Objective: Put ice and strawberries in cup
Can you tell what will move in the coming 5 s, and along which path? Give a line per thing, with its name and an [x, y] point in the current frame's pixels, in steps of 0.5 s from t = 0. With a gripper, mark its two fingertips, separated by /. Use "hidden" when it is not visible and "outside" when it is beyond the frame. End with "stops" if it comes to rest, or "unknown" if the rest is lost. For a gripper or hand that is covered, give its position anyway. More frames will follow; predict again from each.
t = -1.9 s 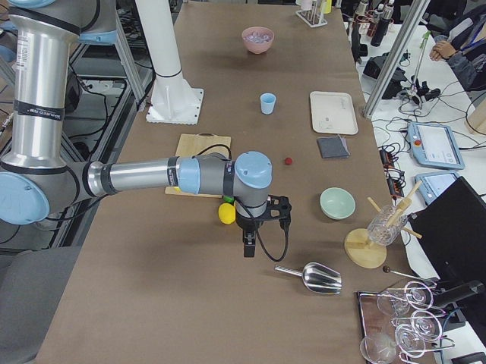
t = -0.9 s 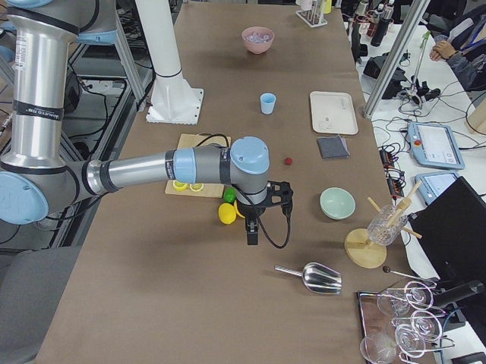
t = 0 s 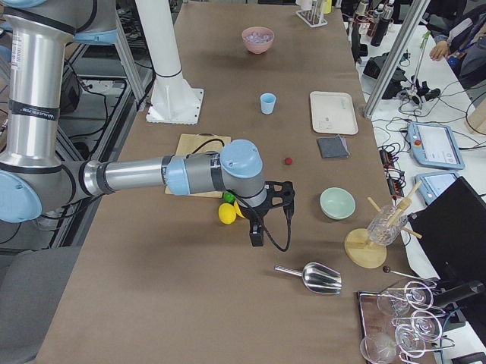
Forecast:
robot's left gripper: outside outside [277, 2]/[273, 7] [267, 18]/[265, 24] [259, 30]/[256, 37] [256, 34]/[253, 41] [256, 35]/[252, 42] [256, 36]/[252, 42] stops

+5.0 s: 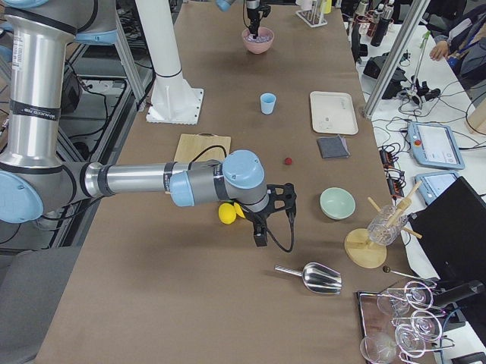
clear ice cube: [254, 38] [260, 36] [266, 34] [274, 40] [279, 55] [274, 71] [271, 84] [270, 90] [270, 92] [270, 93] hidden
robot's left gripper: [255, 39]/[254, 41] [256, 38]/[255, 39] [263, 33]/[262, 35] [276, 37]/[275, 39] [278, 59]/[278, 60] [272, 78]/[273, 79] [270, 85]/[271, 86] [268, 90]/[269, 92] stops

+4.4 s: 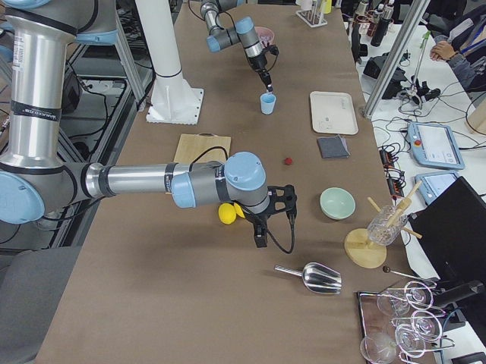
robot's left gripper: [268, 93]/[270, 94] [269, 93]/[271, 94] [270, 93]/[271, 95] [267, 88]/[270, 92] [266, 66]/[266, 72] [272, 41]/[269, 49] [273, 23]/[268, 32] [269, 20]/[263, 29] [265, 28]/[260, 36] [258, 33]/[254, 40] [257, 34]/[252, 42]

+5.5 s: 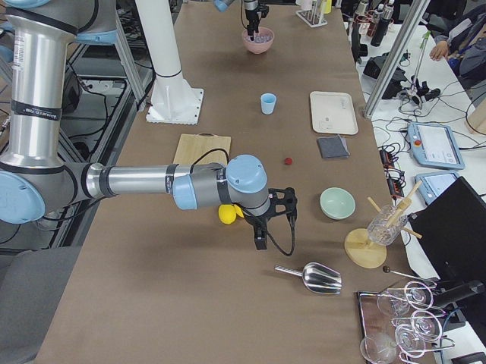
clear ice cube: [252, 40] [252, 40] [252, 40] [254, 38] [256, 36] [260, 37] [269, 42] [278, 47] [276, 69] [275, 79] [275, 88]
robot's left gripper: [256, 35]/[251, 42] [255, 37]/[251, 43] [254, 39]/[251, 44] [254, 40]/[251, 44] [255, 37]/[253, 41] [261, 35]/[258, 38] [270, 40]/[268, 41] [277, 50]/[276, 51] [274, 72]/[275, 72] [274, 84]/[274, 84] [273, 90]/[273, 91]

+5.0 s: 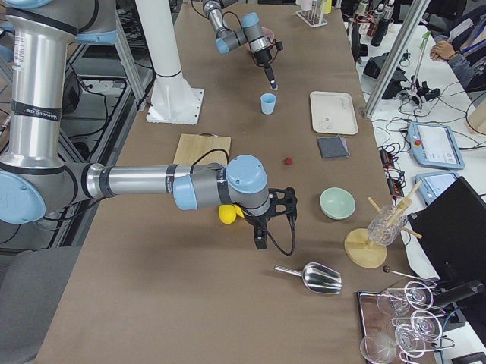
robot's left gripper: [273, 90]/[273, 91] [270, 94]/[270, 96] [269, 94]/[269, 96] [268, 91]/[268, 94] [267, 80]/[267, 82] [274, 46]/[271, 53] [276, 14]/[270, 20] [271, 5]/[264, 10] stops
robot's right gripper: [263, 216]/[264, 244] [263, 216]/[264, 244] [263, 216]/[264, 244] [263, 216]/[264, 244] [265, 216]/[267, 243] [269, 213]/[273, 240] [278, 200]/[283, 225] [296, 165]/[297, 185] [294, 146]/[297, 161] [288, 148]/[292, 162] [287, 153]/[291, 167]

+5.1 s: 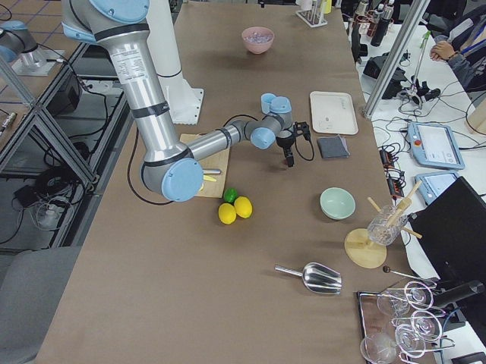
robot's left gripper: [268, 5]/[262, 10] [267, 5]/[261, 10] [267, 5]/[261, 10] [267, 5]/[261, 10] [267, 5]/[261, 10] [268, 6]/[261, 10] [268, 6]/[261, 11] [267, 6]/[261, 11] [267, 6]/[261, 11] [263, 6]/[257, 11] outside
robot's right gripper: [287, 153]/[291, 167] [287, 153]/[290, 167] [287, 156]/[289, 168] [292, 153]/[293, 159] [293, 127]/[293, 132] [278, 97]/[277, 102] [269, 93]/[268, 98] [268, 92]/[267, 100] [269, 90]/[268, 102] [280, 97]/[281, 111] [289, 112]/[292, 127]

